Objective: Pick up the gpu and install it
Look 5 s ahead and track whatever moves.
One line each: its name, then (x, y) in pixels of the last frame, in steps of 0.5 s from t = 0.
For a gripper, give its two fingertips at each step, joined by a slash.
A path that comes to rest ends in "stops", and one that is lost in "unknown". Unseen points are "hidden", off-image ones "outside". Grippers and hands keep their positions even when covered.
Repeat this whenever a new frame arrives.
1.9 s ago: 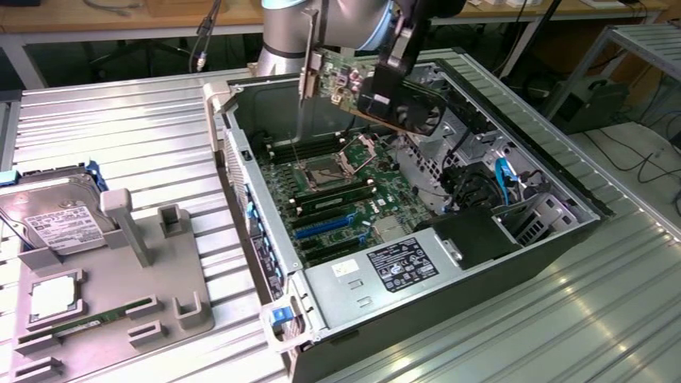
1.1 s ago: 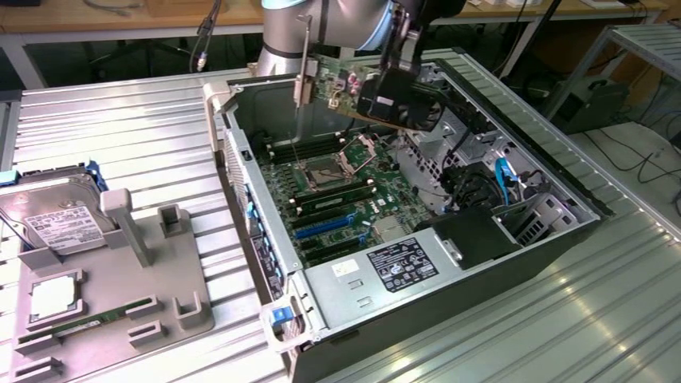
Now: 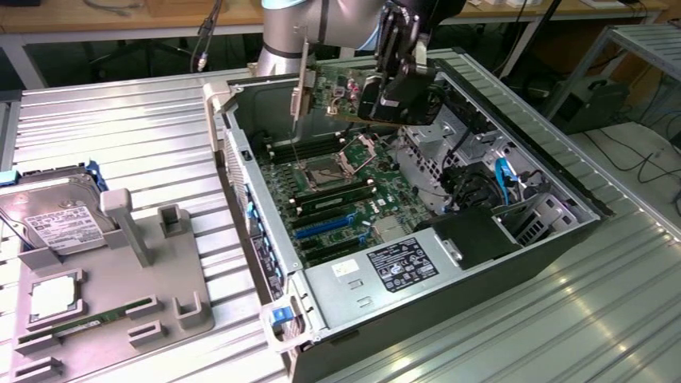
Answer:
green graphics card: (369, 93) (368, 94) (369, 96) (370, 99) (371, 101) (372, 102) (373, 104) (374, 106) (374, 109) (373, 111) (371, 116)
gripper: (377, 106)/(379, 117) (376, 106)/(380, 117) (376, 107)/(381, 118) (378, 108)/(384, 118) (380, 108)/(387, 118) (380, 108)/(387, 118) (380, 108)/(387, 119) (379, 109)/(387, 119) (380, 113)/(387, 123) (379, 115)/(387, 126) (378, 122)/(384, 132)

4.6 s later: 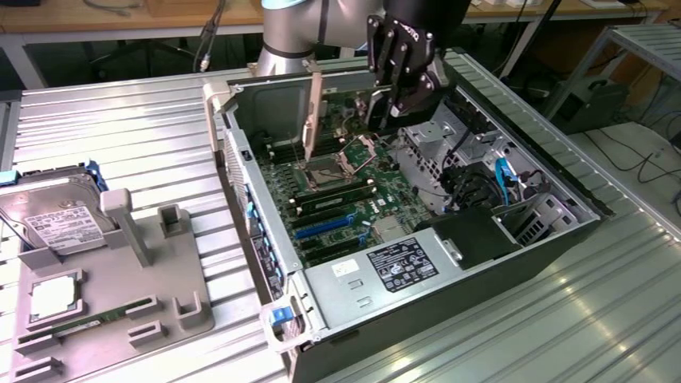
green graphics card: (372, 112) (371, 117) (369, 122) (367, 128) (366, 132) (363, 137) (358, 147) (351, 159) (345, 172) (339, 185) (332, 198)
gripper: (379, 116)/(386, 127) (377, 123)/(384, 134) (376, 129)/(382, 140) (374, 134)/(381, 144) (373, 139)/(379, 149) (371, 142)/(377, 152) (368, 143)/(374, 153) (356, 158)/(362, 168) (341, 187)/(346, 196) (336, 197)/(341, 207) (333, 209)/(338, 219)

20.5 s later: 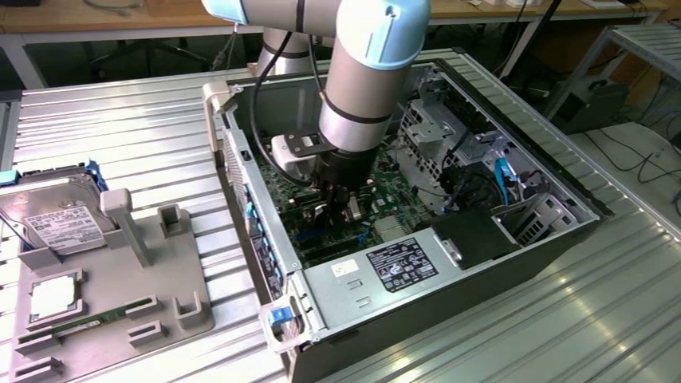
gripper: (322, 217)/(327, 227) (322, 218)/(327, 228) (322, 218)/(327, 228) (322, 219)/(327, 228) (322, 219)/(326, 229) (322, 219)/(326, 229) (322, 213)/(328, 227) (324, 204)/(331, 217) (327, 193)/(334, 206) (328, 190)/(334, 204) (330, 194)/(332, 200)

